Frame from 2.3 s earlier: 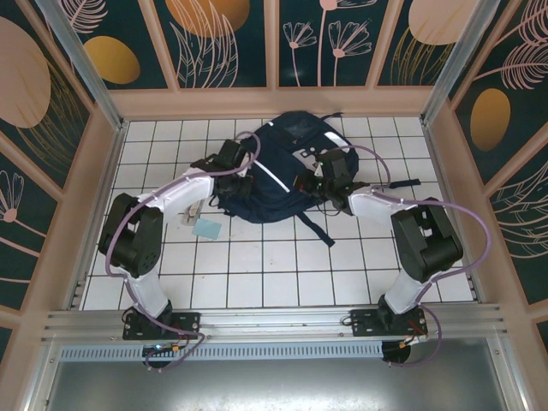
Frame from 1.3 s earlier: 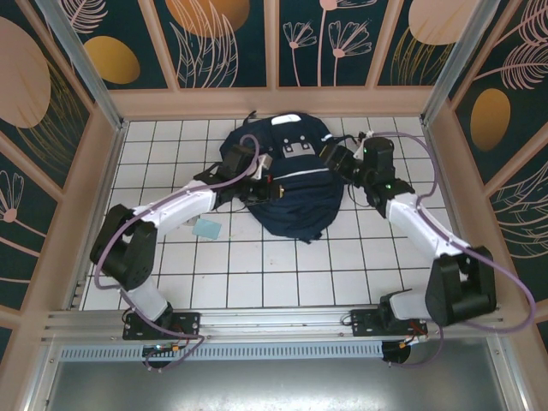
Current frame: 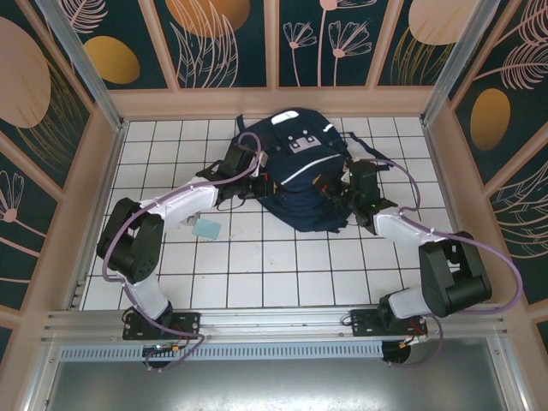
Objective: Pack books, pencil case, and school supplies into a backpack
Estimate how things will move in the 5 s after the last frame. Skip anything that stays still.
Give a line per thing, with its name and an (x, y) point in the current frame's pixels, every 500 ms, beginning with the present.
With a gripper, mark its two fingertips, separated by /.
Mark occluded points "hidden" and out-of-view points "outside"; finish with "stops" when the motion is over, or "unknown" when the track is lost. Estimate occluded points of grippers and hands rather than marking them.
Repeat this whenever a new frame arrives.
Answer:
navy backpack: (296, 169) (296, 170) (296, 170) (296, 170) (296, 170) (296, 170) (296, 170) (296, 170) (285, 167) (279, 166) (278, 165)
clear plastic pencil case: (194, 206) (194, 206) (194, 206) (194, 206) (197, 205) (204, 201) (229, 193) (236, 190) (239, 190) (248, 192) (255, 192)
left gripper: (276, 186)/(270, 187) (272, 179)/(258, 182) (230, 179)/(216, 183) (215, 197)/(197, 202) (208, 204)/(192, 207) (211, 199)/(200, 202) (235, 191)/(224, 193) (242, 188)/(232, 191) (246, 188)/(235, 191) (256, 191)/(245, 194) (262, 191)/(251, 194)
right gripper: (315, 180)/(324, 193) (310, 176)/(324, 189) (275, 190)/(291, 197) (277, 187)/(292, 193) (300, 178)/(312, 186) (330, 165)/(340, 176) (328, 165)/(340, 179) (329, 164)/(341, 178) (324, 162)/(333, 174) (317, 166)/(328, 180) (308, 170)/(321, 187)

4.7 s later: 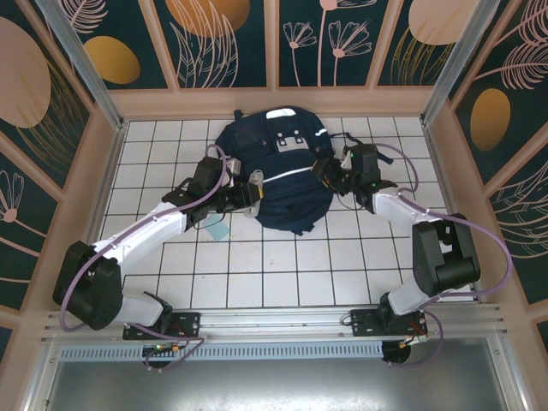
clear plastic pencil case: (254, 193) (256, 191) (258, 189) (266, 188) (278, 187) (285, 185) (273, 182) (277, 185) hidden hidden hidden
left gripper: (261, 193)/(250, 195) (263, 191)/(252, 193) (265, 188)/(254, 191) (274, 187)/(262, 189) (286, 186)/(274, 188) (295, 184)/(281, 187) (290, 182)/(271, 183) (269, 196)/(255, 199) (278, 192)/(268, 194) (287, 188)/(278, 190) (287, 183)/(272, 186)
right gripper: (313, 169)/(326, 185) (304, 170)/(317, 188) (295, 172)/(308, 191) (291, 170)/(303, 188) (290, 166)/(301, 181) (290, 163)/(300, 176) (295, 165)/(303, 178) (292, 167)/(301, 180) (291, 168)/(301, 181) stops

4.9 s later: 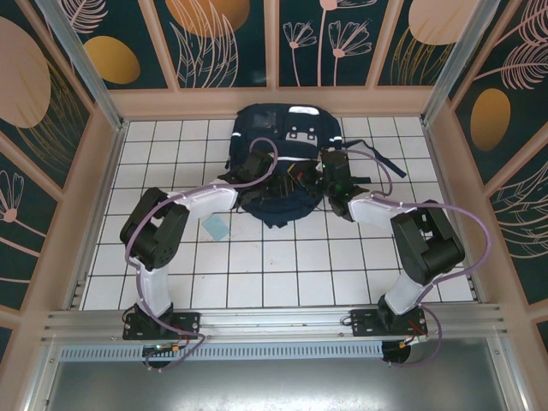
light blue sticky note pad: (216, 227) (216, 227) (216, 227) hidden hidden hidden (219, 222) (216, 225) (213, 226) (224, 223) (242, 219)
left gripper: (292, 185)/(277, 187) (268, 176)/(253, 182) (247, 212)/(230, 217) (237, 228)/(217, 235) (235, 227)/(214, 233) (236, 223)/(214, 230) (244, 209)/(214, 227) (238, 212)/(206, 235) (229, 219)/(203, 238) (235, 221)/(216, 234) (253, 221)/(235, 229)
right gripper: (289, 170)/(298, 182) (287, 170)/(296, 181) (285, 168)/(295, 180) (286, 168)/(295, 180) (287, 169)/(296, 180) (288, 167)/(297, 179) (292, 166)/(302, 178) (298, 166)/(307, 178) (300, 166)/(309, 178) (297, 165)/(306, 177) (292, 163)/(302, 176)

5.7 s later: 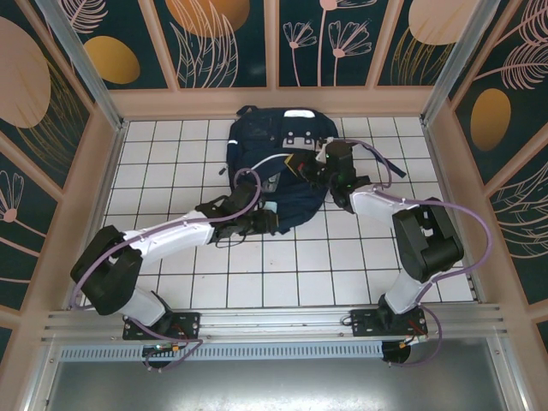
navy backpack: (280, 166) (276, 168) (274, 169) (273, 170) (274, 171) (274, 171) (273, 171) (268, 168) (263, 164) stops
light blue sticky note pad: (269, 213) (283, 198) hidden (278, 190) (278, 191) (277, 191) (275, 190) hidden hidden (291, 189) hidden
left gripper: (277, 222)/(263, 223) (291, 206)/(276, 208) (296, 192)/(278, 195) (286, 204)/(268, 208) (261, 181)/(247, 191) (248, 166)/(236, 182) (250, 174)/(236, 192) (264, 182)/(244, 204) (275, 187)/(250, 211) (252, 169)/(235, 187) (253, 174)/(235, 194)
right gripper: (286, 161)/(295, 174) (285, 163)/(295, 176) (285, 164)/(295, 176) (284, 165)/(295, 178) (281, 171)/(297, 189) (275, 175)/(294, 196) (266, 177)/(285, 199) (274, 174)/(291, 198) (287, 172)/(301, 197) (293, 185)/(309, 204) (278, 184)/(291, 203)

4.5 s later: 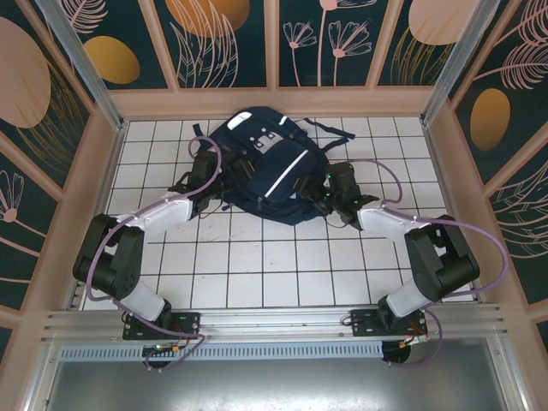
navy backpack: (264, 164) (266, 164) (268, 163) (269, 163) (268, 163) (268, 163) (269, 163) (270, 163) (271, 161) (270, 157) (268, 152)
light blue sticky note pad: (291, 189) hidden hidden hidden (302, 184) (302, 184) (302, 184) hidden hidden hidden hidden
left gripper: (252, 169)/(235, 187) (253, 174)/(235, 193) (254, 179)/(236, 201) (254, 182)/(236, 205) (254, 182)/(236, 205) (254, 182)/(236, 205) (255, 182)/(236, 206) (257, 182)/(237, 206) (258, 182)/(238, 206) (258, 183)/(240, 207) (258, 186)/(244, 208)
right gripper: (296, 184)/(312, 204) (279, 184)/(292, 203) (264, 183)/(274, 202) (261, 181)/(270, 199) (283, 178)/(294, 193) (286, 177)/(301, 192) (278, 178)/(297, 195) (275, 186)/(291, 201) (267, 197)/(274, 204) (268, 186)/(273, 196) (262, 180)/(267, 190)

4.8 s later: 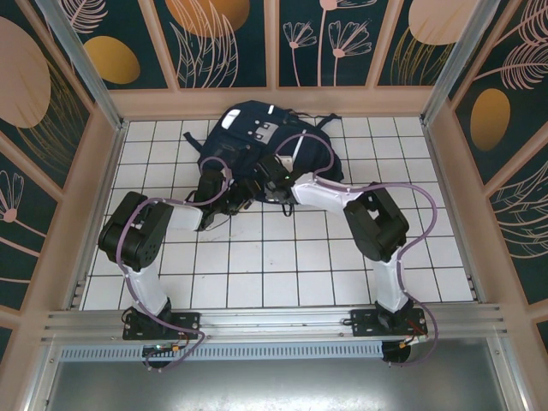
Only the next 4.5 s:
left gripper: (258, 186)/(245, 207) (259, 187)/(241, 208) (262, 177)/(243, 199) (262, 173)/(242, 195) (261, 173)/(241, 194) (259, 173)/(241, 195) (256, 172)/(236, 193) (258, 168)/(236, 187) (256, 165)/(236, 186) (249, 168)/(230, 190)
right gripper: (264, 181)/(269, 191) (258, 178)/(264, 189) (281, 181)/(284, 189) (294, 188)/(298, 195) (280, 182)/(284, 189) (275, 176)/(279, 183) (278, 176)/(282, 183) (294, 176)/(297, 183) (290, 185)/(294, 192) (281, 193)/(285, 200)

